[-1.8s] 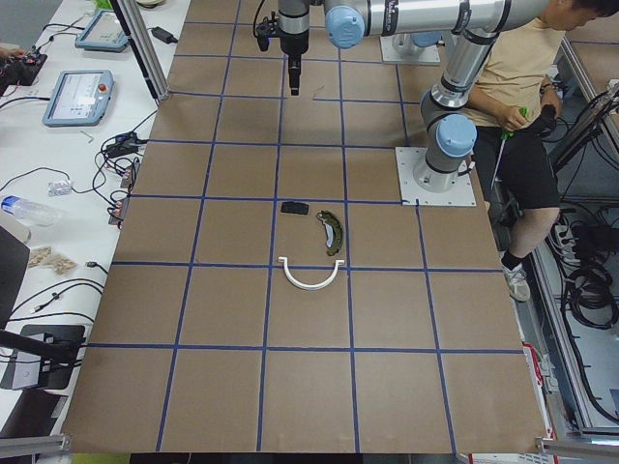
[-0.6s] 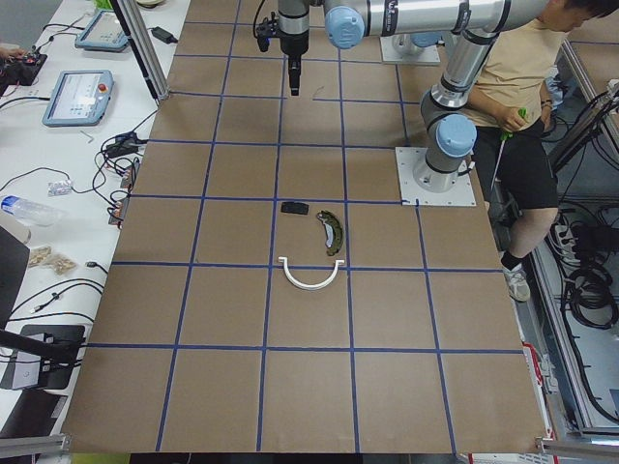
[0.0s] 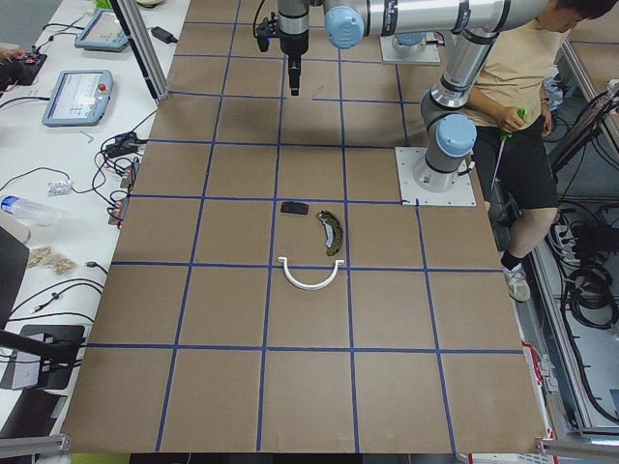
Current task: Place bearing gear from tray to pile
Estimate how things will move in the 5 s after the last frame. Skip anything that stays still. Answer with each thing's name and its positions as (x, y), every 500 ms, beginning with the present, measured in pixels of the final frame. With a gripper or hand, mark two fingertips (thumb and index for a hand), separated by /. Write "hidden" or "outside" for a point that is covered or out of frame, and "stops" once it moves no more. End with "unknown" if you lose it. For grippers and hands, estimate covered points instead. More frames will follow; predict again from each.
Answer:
robot's right gripper: outside outside outside outside outside outside outside outside outside (283, 37)/(284, 34) (292, 86)/(294, 83)

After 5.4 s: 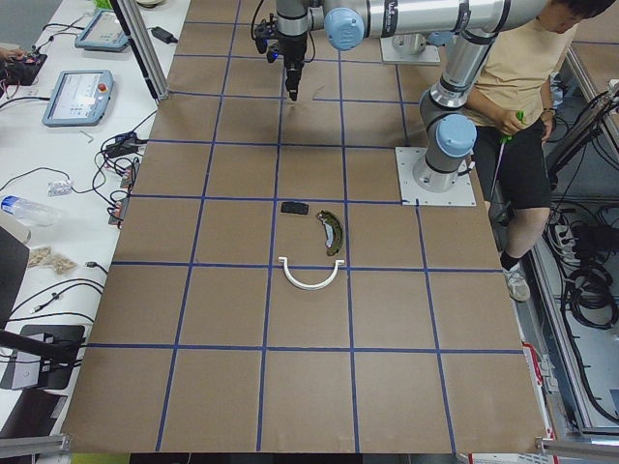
small black bearing gear: hidden (291, 104) (291, 104) (291, 104) (291, 104) (291, 104) (291, 104) (291, 104) (291, 104) (286, 104) (276, 103)
hand of person in yellow shirt on the left: (521, 117)/(522, 126) (525, 118)/(525, 127) (525, 125)/(524, 133) (524, 132)/(523, 141) (519, 129)/(519, 138) (515, 125)/(515, 133) (520, 94)/(520, 102) (524, 82)/(524, 89) (526, 78)/(527, 85) (528, 75)/(529, 83) (531, 75)/(532, 82)
hand of person in yellow shirt on the right: (542, 128)/(545, 138) (543, 145)/(548, 158) (544, 146)/(548, 159) (544, 146)/(548, 158) (545, 141)/(550, 152) (545, 135)/(551, 146) (532, 136)/(528, 143) (526, 136)/(517, 142) (522, 136)/(514, 141) stops
robot's left gripper: (294, 98)/(294, 79) (287, 100)/(286, 80) (275, 105)/(276, 86) (271, 99)/(275, 82) (276, 103)/(281, 87) (284, 106)/(290, 90) (290, 110)/(296, 95) (292, 109)/(296, 100) (293, 109)/(296, 102) (293, 108)/(295, 104) (285, 102)/(287, 98)
robot's right gripper: (294, 98)/(296, 94) (281, 72)/(284, 60) (279, 20)/(276, 7) outside outside outside outside outside stops

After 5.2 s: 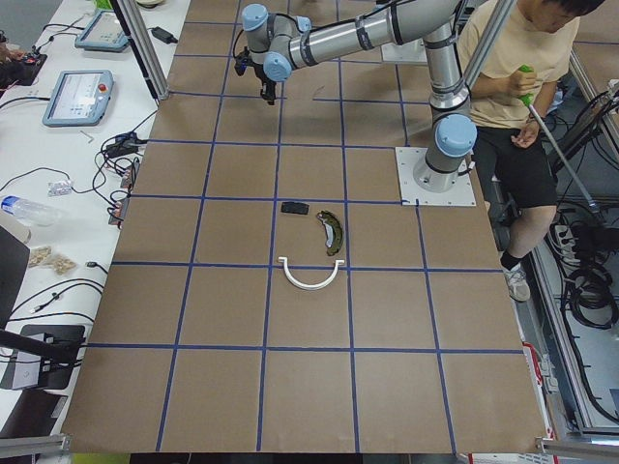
small black bearing gear: (271, 102) (263, 135) (264, 173) (276, 196) (287, 217) (293, 218) (295, 220) stops
small black bearing gear: hidden hidden hidden hidden (289, 60) (291, 97) (291, 99) (290, 101) hidden hidden hidden
robot's left gripper: (273, 105)/(274, 100) (256, 132)/(256, 127) (268, 180)/(268, 174) (282, 215)/(282, 209) (289, 219)/(289, 213) (296, 219)/(295, 213) (299, 224)/(299, 218) (300, 226)/(300, 220) (299, 230)/(299, 214) (282, 224)/(283, 201) (261, 169)/(263, 148)
robot's right gripper: outside outside outside (294, 16)/(291, 15) (293, 64)/(288, 63) (294, 99)/(290, 97) (295, 94)/(280, 88) (289, 49)/(273, 39) (296, 2)/outside outside outside

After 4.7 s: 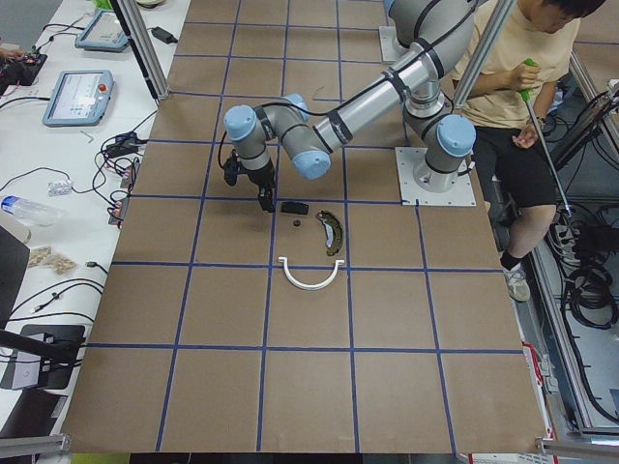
small black bearing gear: hidden (290, 102) (290, 102) (290, 102) (290, 102) (290, 102) (290, 102) (285, 106) (272, 114) (260, 123) (254, 168)
hand of person in yellow shirt on the left: (536, 68)/(537, 75) (537, 70)/(537, 77) (539, 100)/(540, 108) (542, 135)/(543, 144) (539, 131)/(540, 142) (536, 128)/(537, 139) stops
hand of person at side desk: (14, 55)/(24, 54) (14, 55)/(24, 54) (14, 55)/(24, 54) (14, 55)/(24, 54) (14, 55)/(24, 54) (14, 55)/(24, 54) (14, 55)/(24, 54) (17, 51)/(26, 49) (23, 39)/(30, 36) (28, 27)/(34, 24) (31, 39)/(39, 34)
robot's left gripper: (271, 207)/(272, 185) (260, 149)/(263, 130) (264, 113)/(270, 95) (277, 108)/(283, 92) (282, 110)/(287, 93) (285, 110)/(289, 96) (286, 109)/(290, 97) (287, 106)/(289, 102) (282, 104)/(284, 100) (261, 122)/(263, 117) (253, 173)/(254, 168)

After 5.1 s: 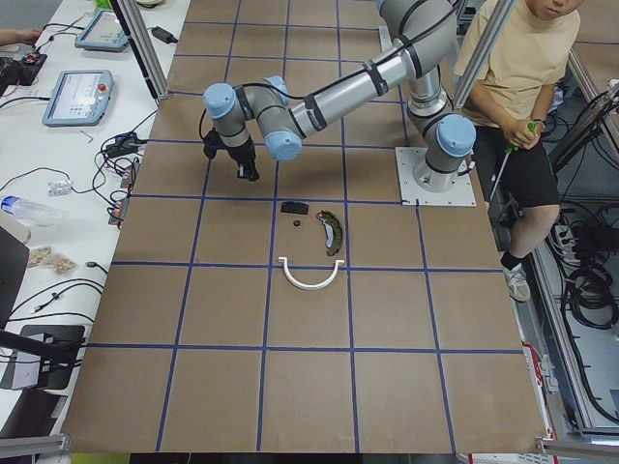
small black bearing gear: (253, 178) (269, 208) (282, 228) (290, 230) (292, 231) (294, 231) stops
hand of person in yellow shirt on the left: (534, 127)/(534, 137) (532, 127)/(532, 137) (532, 124)/(530, 134) (535, 118)/(532, 128) (531, 141)/(527, 151) (530, 152)/(527, 163) (533, 154)/(529, 165) (535, 157)/(532, 167) (534, 157)/(531, 167) (530, 155)/(527, 165) (538, 153)/(534, 163)
robot's left gripper: (255, 185)/(256, 179) (273, 218)/(273, 212) (287, 230)/(287, 224) (294, 229)/(294, 223) (296, 230)/(297, 224) (297, 231)/(297, 225) (293, 236)/(294, 221) (284, 234)/(286, 210) (263, 185)/(266, 161) (263, 104)/(266, 83) (280, 84)/(279, 64)

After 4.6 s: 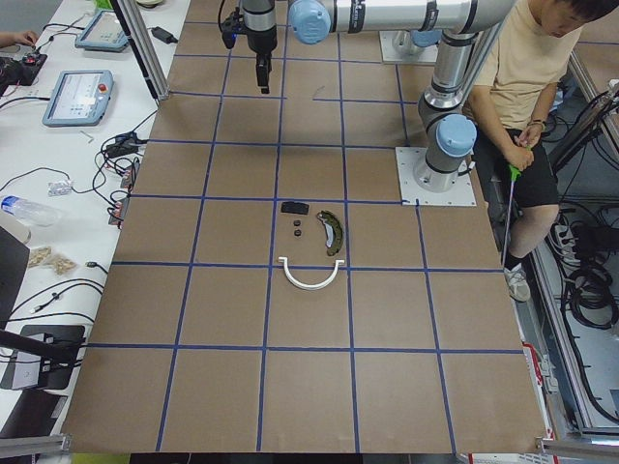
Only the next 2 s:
hand of person in yellow shirt on the left: (530, 155)/(526, 164) (539, 153)/(535, 162) (546, 150)/(543, 160) (541, 146)/(538, 155) (536, 141)/(534, 150)
robot's left gripper: (265, 98)/(267, 77) (282, 85)/(281, 64) (291, 84)/(293, 64) (294, 90)/(296, 70) (294, 91)/(296, 71)

